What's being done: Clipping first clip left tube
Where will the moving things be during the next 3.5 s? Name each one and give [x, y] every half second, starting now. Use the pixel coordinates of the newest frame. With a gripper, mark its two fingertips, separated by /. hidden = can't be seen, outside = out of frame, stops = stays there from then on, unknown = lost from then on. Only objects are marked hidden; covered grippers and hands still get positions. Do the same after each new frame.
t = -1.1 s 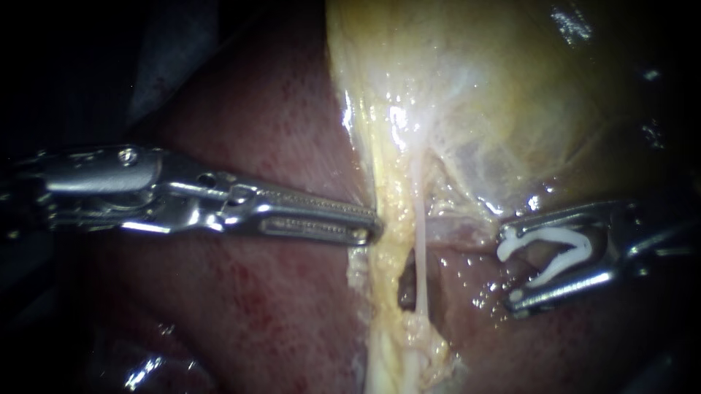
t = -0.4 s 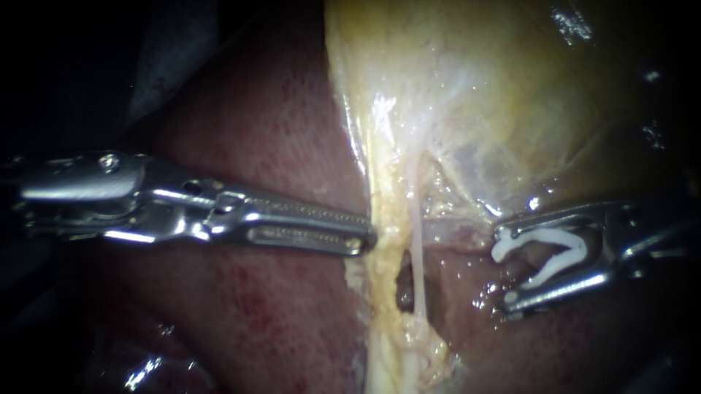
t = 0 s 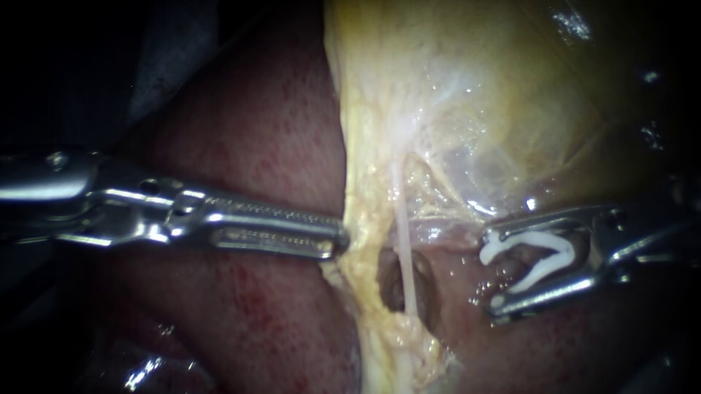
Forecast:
white surgical clip: [530, 258] [483, 270] [422, 292] [414, 295] [397, 295] [368, 312] [364, 319] [364, 324]
right gripper: [483, 236]/[490, 314] [439, 245]/[435, 325] [384, 267]/[375, 341] [382, 268]/[369, 342] [371, 268]/[353, 341] [336, 286]/[328, 355] [332, 298]/[324, 358] [331, 318]/[327, 350]

